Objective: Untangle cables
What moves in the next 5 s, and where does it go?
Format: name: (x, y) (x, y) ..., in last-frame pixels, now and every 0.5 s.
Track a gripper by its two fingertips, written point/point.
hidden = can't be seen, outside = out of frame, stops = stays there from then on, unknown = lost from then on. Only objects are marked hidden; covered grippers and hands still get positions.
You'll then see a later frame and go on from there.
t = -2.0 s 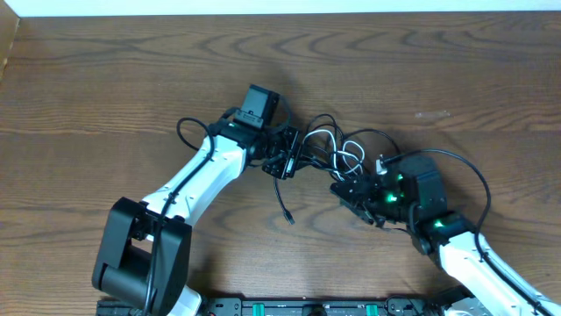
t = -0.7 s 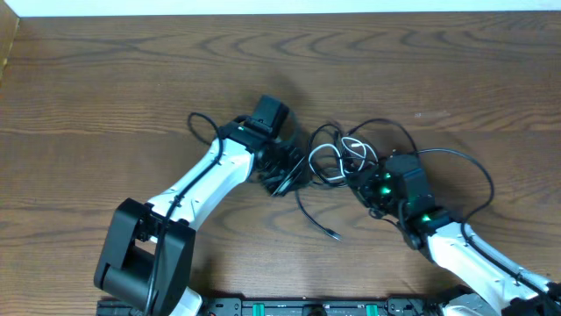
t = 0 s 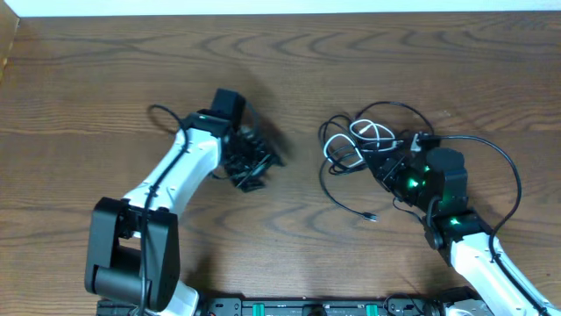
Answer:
black cable: (358, 151) (355, 149) (345, 146) (335, 143) (328, 150) (325, 151) (322, 151) (317, 153) (302, 159) (295, 164) (315, 158)
white cable: (359, 141) (357, 137) (347, 136) (337, 134) (328, 143) (324, 146) (321, 148) (317, 151) (299, 156) (290, 159) (317, 153)
robot's left gripper: (269, 183)/(288, 165) (290, 175)/(309, 160) (255, 190)/(277, 179) (226, 194)/(242, 176) (280, 170)/(285, 158) (304, 188)/(312, 172) (303, 187)/(311, 173) (298, 176)/(298, 175) (231, 213)/(232, 211) (258, 172)/(259, 171) (288, 160)/(289, 159)
robot's right gripper: (366, 155)/(366, 155) (365, 151)/(365, 151) (349, 145)/(349, 145) (342, 149)/(342, 149) (332, 157)/(332, 157) (332, 162)/(332, 162) (326, 164)/(326, 164) (322, 168)/(322, 168) (378, 172)/(378, 172) (382, 173)/(386, 179) (329, 195)/(338, 204)

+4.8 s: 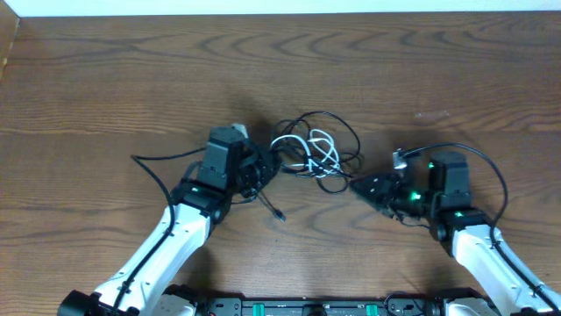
black cable: (314, 160) (317, 156) (323, 159) (329, 159) (331, 163) (329, 158) (327, 152) (321, 153) (317, 156) (314, 159) (312, 160)
white cable: (312, 152) (324, 154) (329, 154) (335, 154) (342, 160) (336, 151) (330, 142) (323, 140) (318, 144) (314, 149) (311, 154)
robot's left gripper: (280, 160)/(281, 159) (296, 165)/(297, 164) (301, 169)/(302, 168) (309, 172)/(310, 171) (302, 146)/(303, 145) (288, 144)/(294, 138) (287, 170)/(305, 155) (286, 184)/(304, 171) (281, 177)/(298, 164) (291, 179)/(300, 170) (290, 175)/(292, 174)
robot's right gripper: (349, 185)/(356, 192) (311, 188)/(321, 198) (321, 177)/(326, 183) (331, 177)/(331, 177) (364, 192)/(364, 192) (378, 184)/(378, 184) (338, 159)/(338, 159) (327, 158)/(327, 158) (324, 163)/(324, 163) (321, 166)/(321, 166) (325, 171)/(325, 171)

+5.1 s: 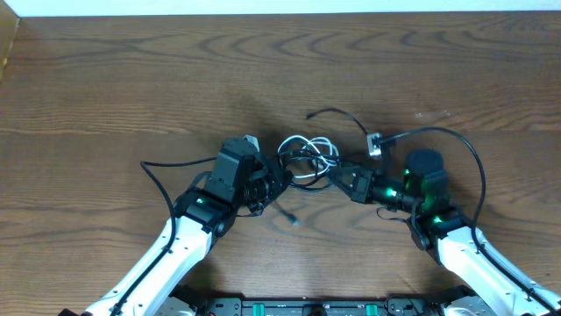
black cable: (312, 160) (300, 145) (305, 154) (309, 154) (315, 157) (321, 160) (320, 165) (319, 169) (314, 172) (312, 168) (315, 162)
white cable: (310, 154) (296, 133) (316, 140) (318, 143) (343, 143) (368, 142) (380, 151) (392, 161) (368, 149) (325, 158) (315, 158)
robot's left gripper: (288, 177)/(289, 176) (273, 141)/(274, 140) (290, 144)/(290, 144) (293, 150)/(294, 150) (302, 157)/(302, 157) (295, 151)/(295, 152) (295, 152)/(296, 152) (295, 153)/(295, 153) (289, 152)/(289, 152) (286, 148)/(287, 147) (302, 141)/(302, 141)
robot's right gripper: (332, 176)/(332, 176) (380, 183)/(380, 183) (347, 148)/(353, 148) (339, 155)/(343, 150) (332, 153)/(332, 153) (420, 123)/(420, 123) (465, 138)/(465, 138) (487, 167)/(489, 175) (450, 131)/(467, 155) (370, 136)/(389, 129) (328, 161)/(339, 149)

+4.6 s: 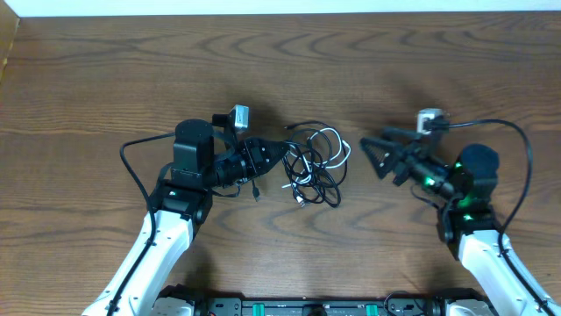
black cable: (312, 167) (316, 160) (319, 154) (308, 154) (299, 154) (301, 156) (303, 158) (300, 167) (294, 180) (302, 173) (306, 169)
white cable: (316, 160) (315, 158) (313, 156) (315, 152) (317, 146) (314, 146) (311, 147) (303, 156) (288, 175) (296, 170) (305, 165)
robot's left gripper: (286, 148)/(287, 147) (307, 144)/(308, 144) (305, 141)/(306, 141) (263, 147)/(263, 145) (266, 153)/(266, 152) (280, 161)/(280, 160) (281, 162)/(281, 160) (253, 182)/(253, 180) (227, 205)/(228, 201) (262, 156)/(262, 154) (269, 162)/(269, 160)
robot's right gripper: (358, 143)/(376, 133) (328, 160)/(337, 149) (327, 169)/(331, 162) (324, 174)/(331, 171) (303, 192)/(320, 185) (308, 187)/(322, 183) (312, 183)/(312, 183) (351, 154)/(351, 154) (429, 142)/(429, 142) (388, 185)/(394, 187) (353, 210)/(360, 208)

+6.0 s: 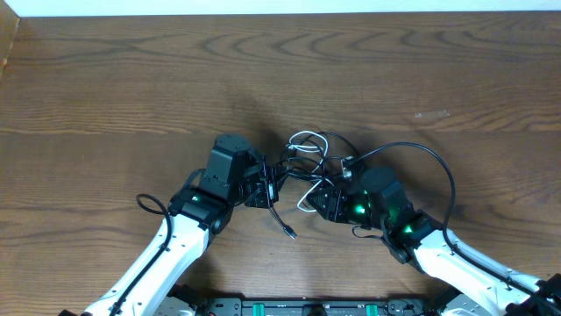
black cable: (309, 169) (309, 168) (309, 167) (308, 167) (303, 182) (298, 200) (307, 193) (310, 190) (308, 187) (308, 183) (307, 182)
white cable: (309, 164) (310, 164) (310, 163) (315, 163) (309, 175) (294, 193) (300, 190) (304, 187) (306, 184) (307, 180) (307, 178)
robot's left gripper: (286, 171)/(286, 170) (286, 171)/(286, 170) (287, 172)/(286, 170) (276, 177)/(276, 175) (266, 186)/(266, 184) (232, 217)/(233, 215) (258, 190)/(258, 188) (264, 184)/(264, 182) (269, 186)/(269, 184) stops
robot's right gripper: (307, 197)/(314, 198) (307, 189)/(314, 191) (313, 185)/(313, 185) (306, 186)/(306, 186) (332, 164)/(332, 164) (387, 142)/(387, 142) (361, 188)/(364, 186) (330, 220)/(336, 213) (325, 205)/(334, 203) (323, 193)/(335, 194) (307, 197)/(316, 198)

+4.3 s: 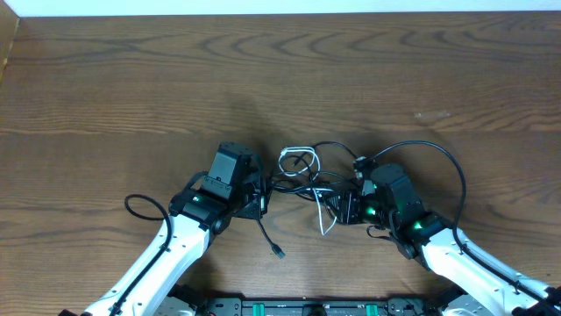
black cable: (309, 184) (307, 182) (307, 182) (307, 182) (307, 182) (307, 176) (307, 178) (308, 181) (311, 192) (315, 202) (316, 199)
white cable: (308, 182) (307, 178) (307, 178) (307, 178) (307, 178) (306, 167) (304, 169) (304, 171) (307, 178) (319, 185) (333, 180)
robot's left gripper: (270, 186)/(270, 184) (269, 186)/(269, 184) (269, 186)/(269, 184) (269, 186)/(269, 184) (269, 186)/(269, 184) (268, 189)/(269, 187) (268, 189)/(268, 187) (267, 190)/(268, 187) (268, 190)/(269, 187) (263, 200)/(263, 198) (257, 208)/(262, 193)
robot's right gripper: (326, 197)/(336, 198) (308, 191)/(318, 191) (306, 205)/(315, 207) (310, 198)/(318, 202) (310, 192)/(316, 196) (309, 184)/(309, 184) (301, 200)/(301, 200) (294, 204)/(294, 204) (295, 208)/(295, 208) (329, 162)/(329, 162) (379, 149)/(379, 149)

